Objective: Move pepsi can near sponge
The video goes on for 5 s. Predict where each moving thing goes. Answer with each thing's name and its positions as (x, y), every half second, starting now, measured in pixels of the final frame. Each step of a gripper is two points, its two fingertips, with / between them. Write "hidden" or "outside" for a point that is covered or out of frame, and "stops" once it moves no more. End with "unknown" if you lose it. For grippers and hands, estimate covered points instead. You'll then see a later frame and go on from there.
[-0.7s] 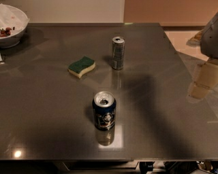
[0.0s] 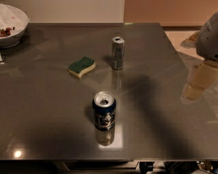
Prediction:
blue Pepsi can: (104, 111) (104, 111) (104, 111) (104, 111) (104, 111) (104, 111) (104, 111) (103, 101) (98, 90) (89, 80) (84, 75)
robot gripper: (185, 102)/(182, 45) (162, 110)/(158, 52) (140, 119)/(135, 60) (121, 130)/(116, 70) (108, 138)/(104, 78) (101, 140)/(98, 85) (98, 119)/(96, 95) (97, 106)/(95, 84) (91, 92)/(91, 74) (81, 81)/(84, 65) (75, 76)/(78, 62)

